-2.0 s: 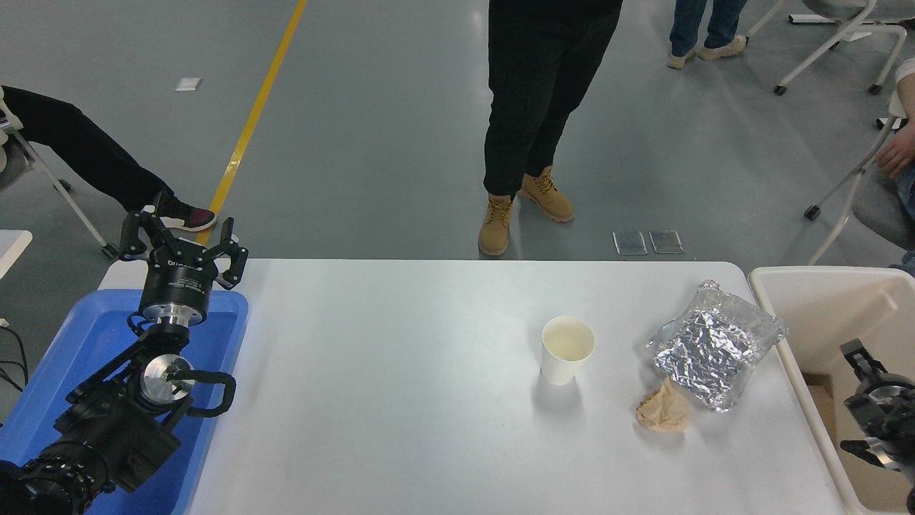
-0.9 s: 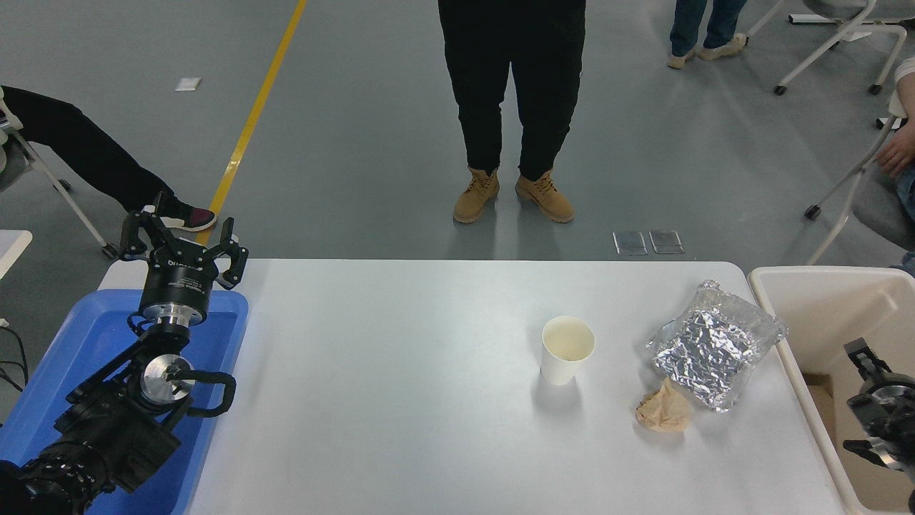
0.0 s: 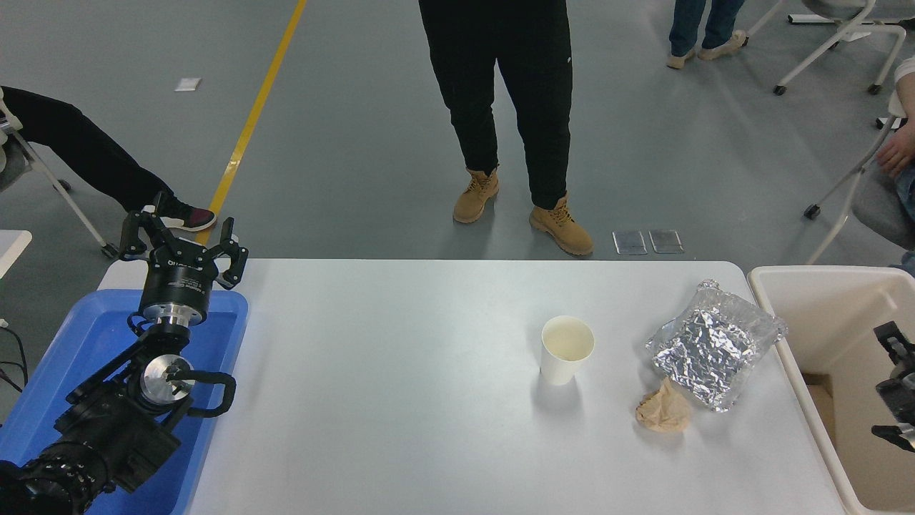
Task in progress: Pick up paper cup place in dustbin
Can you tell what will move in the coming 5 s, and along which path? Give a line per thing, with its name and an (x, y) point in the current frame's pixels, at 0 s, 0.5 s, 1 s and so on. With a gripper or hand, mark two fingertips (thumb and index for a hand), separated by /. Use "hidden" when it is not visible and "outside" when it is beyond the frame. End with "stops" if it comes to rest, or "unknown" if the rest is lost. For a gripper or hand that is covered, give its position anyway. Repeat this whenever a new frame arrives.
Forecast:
white paper cup: (566, 351) (566, 351) (566, 351) (566, 351) (566, 351) (566, 351) (566, 351) (566, 351) (576, 346) (603, 289) (665, 207)
robot's right gripper: (902, 339)/outside (880, 250)/outside (792, 195)/(852, 223) (687, 225)/(750, 241) (599, 258)/(663, 264) (564, 305)/(625, 306) (563, 328)/(618, 331) (589, 343)/(605, 344) (596, 348)/(596, 348) (616, 297)/(616, 297) (686, 218)/(686, 218)

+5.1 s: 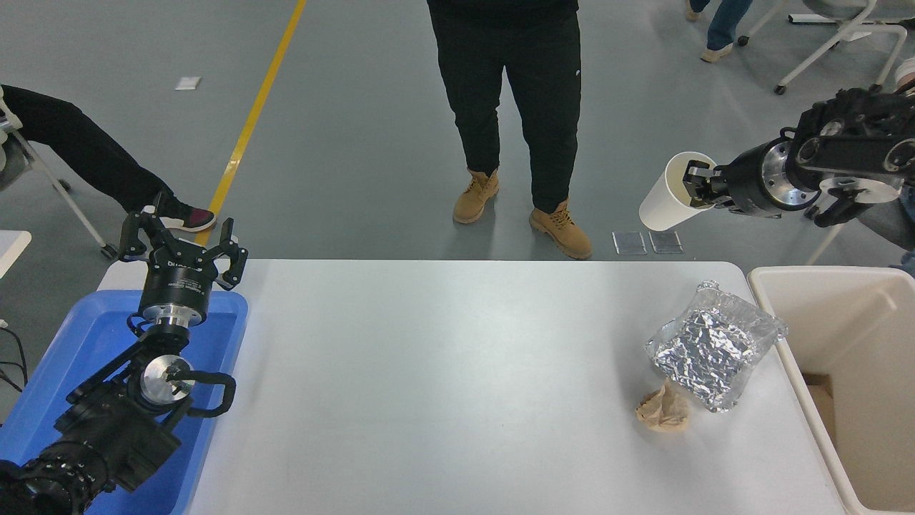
white paper cup: (678, 190) (720, 166) (841, 173) (914, 220) hidden hidden hidden hidden hidden hidden hidden
standing person's left hand (as seen in image): outside outside outside outside outside outside (474, 48)/(458, 59) (490, 51)/(476, 59) (508, 54)/(499, 60) (519, 64)/(510, 70) outside
standing person's right hand (as seen in image): outside outside outside outside outside outside (540, 40)/(553, 50) (564, 61)/(571, 67) (602, 86)/(608, 93) (659, 93)/(666, 97) outside
robot's right gripper: (696, 205)/(696, 205) (746, 180)/(746, 180) (888, 197)/(888, 197) outside outside outside outside (906, 336)/outside (891, 297)/outside (894, 258)/outside (880, 233)/outside

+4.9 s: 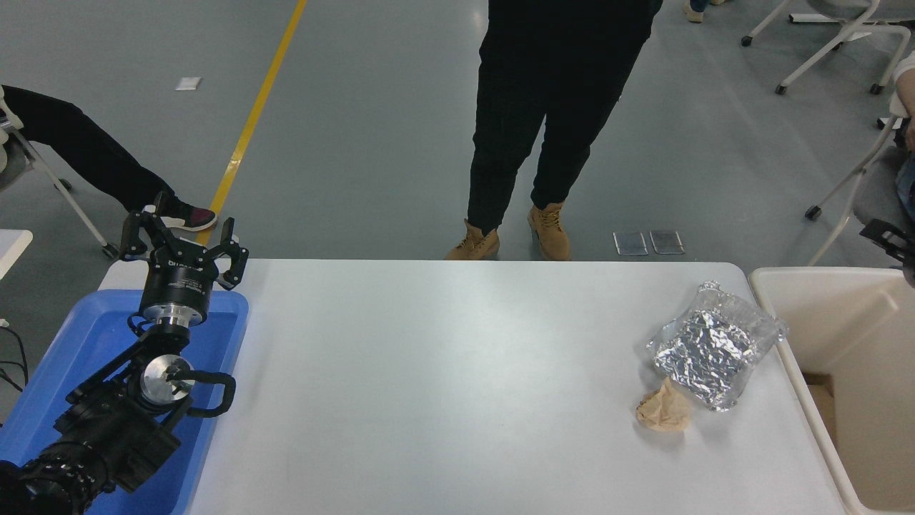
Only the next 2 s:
standing person's left hand (as seen in image): outside outside (545, 64)/(530, 82) (510, 57)/(501, 70) (536, 67)/(525, 86)
standing person's right hand (as seen in image): outside outside (656, 72)/(653, 93) (655, 23)/(664, 30) (599, 1)/(612, 11)
robot's right gripper: (883, 237)/outside (850, 226)/(914, 262) (776, 211)/(845, 237) (706, 240)/(779, 257) (678, 256)/(753, 266)

